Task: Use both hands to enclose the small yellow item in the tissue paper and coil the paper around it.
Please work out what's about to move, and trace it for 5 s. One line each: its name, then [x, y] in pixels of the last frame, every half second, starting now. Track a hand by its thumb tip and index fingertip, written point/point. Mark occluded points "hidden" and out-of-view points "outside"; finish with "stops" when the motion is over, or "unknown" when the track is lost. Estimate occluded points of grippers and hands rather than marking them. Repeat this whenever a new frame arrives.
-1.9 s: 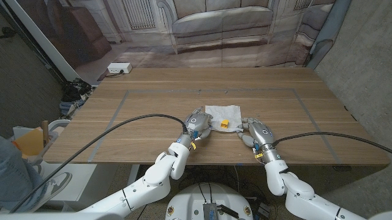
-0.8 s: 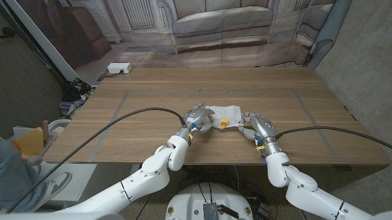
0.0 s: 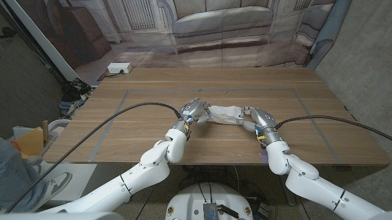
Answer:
left robot hand: [209, 116]/[211, 114] [209, 110]/[210, 108] [211, 107]/[211, 104] [212, 104]/[213, 102] [214, 101]/[214, 100] [214, 102]/[214, 100] [212, 104]/[212, 100] [211, 106]/[212, 100] [211, 107]/[212, 98] [212, 107]/[213, 94] [213, 107]/[213, 91]
right robot hand: [239, 121]/[240, 116] [240, 118]/[240, 114] [240, 115]/[241, 112] [240, 112]/[242, 109] [238, 111]/[241, 107] [236, 109]/[240, 106] [236, 109]/[239, 106] [235, 108]/[239, 103] [235, 108]/[238, 101] [234, 108]/[239, 100] [234, 108]/[241, 98]

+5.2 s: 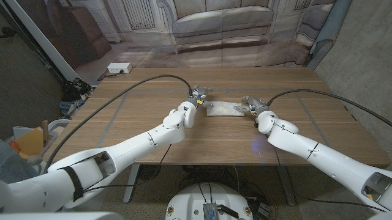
left robot hand: [214, 106]/[213, 90] [215, 104]/[212, 88] [215, 101]/[211, 85] [213, 100]/[209, 85] [210, 104]/[207, 90] [209, 109]/[206, 94] [209, 113]/[207, 97] [209, 116]/[208, 100] stops
right robot hand: [233, 108]/[242, 98] [233, 106]/[243, 96] [233, 105]/[243, 94] [233, 103]/[241, 92] [232, 106]/[238, 93] [231, 111]/[236, 97] [231, 114]/[234, 101] [230, 117]/[233, 104] stops

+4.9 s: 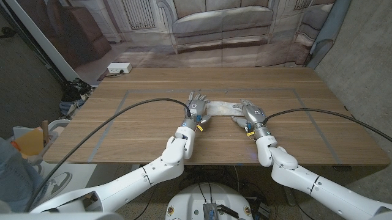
left robot hand: [211, 116]/[210, 102] [212, 116]/[211, 102] [213, 115]/[213, 103] [212, 114]/[211, 105] [210, 111]/[209, 106] [209, 110]/[208, 106] [209, 108]/[208, 105] [209, 104]/[208, 102] [209, 100]/[209, 97] [209, 97]/[208, 94] [208, 96]/[207, 94]
right robot hand: [232, 117]/[233, 106] [232, 116]/[233, 108] [232, 116]/[233, 108] [232, 114]/[233, 108] [231, 112]/[233, 109] [231, 112]/[234, 109] [231, 110]/[234, 108] [231, 107]/[234, 104] [232, 104]/[235, 100] [233, 101]/[234, 98] [231, 101]/[233, 98]

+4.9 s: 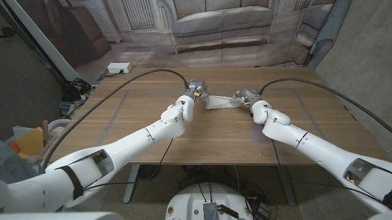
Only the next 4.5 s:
left robot hand: [208, 96]/[207, 94] [207, 97]/[204, 94] [205, 98]/[203, 96] [205, 100]/[203, 96] [203, 99]/[202, 93] [203, 97]/[201, 89] [201, 89]/[197, 81] [191, 82]/[187, 77] [180, 77]/[179, 73] [172, 76]/[175, 73]
right robot hand: [231, 101]/[233, 98] [230, 101]/[234, 98] [230, 102]/[233, 98] [229, 103]/[232, 96] [229, 102]/[227, 93] [226, 98]/[225, 90] [225, 90]/[232, 84] [231, 83]/[235, 79] [237, 80]/[239, 76] [240, 82]/[241, 76]

